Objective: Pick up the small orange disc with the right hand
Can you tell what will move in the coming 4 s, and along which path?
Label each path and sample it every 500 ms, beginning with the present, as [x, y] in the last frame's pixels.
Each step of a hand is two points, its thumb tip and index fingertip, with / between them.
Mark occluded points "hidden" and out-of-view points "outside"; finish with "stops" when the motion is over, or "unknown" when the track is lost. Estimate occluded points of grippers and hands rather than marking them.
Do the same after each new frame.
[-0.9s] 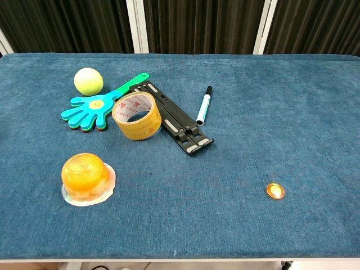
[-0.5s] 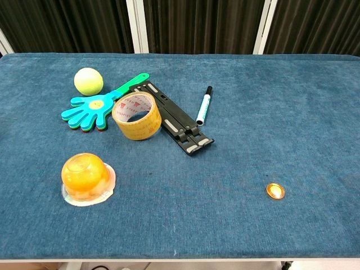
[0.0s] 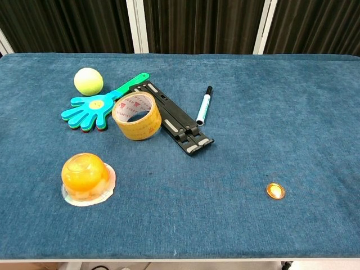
small orange disc: [276, 191] [276, 191] [276, 191] [276, 191] [276, 191] [276, 191] [276, 191] [275, 189] [276, 179]
robot hand: outside [340, 174]/[306, 107] [298, 197]/[261, 148] [292, 198]/[262, 161] [283, 198]/[261, 173] [281, 197]/[268, 181] [282, 197]/[270, 182] [279, 197]/[266, 182] [278, 186]/[267, 172]

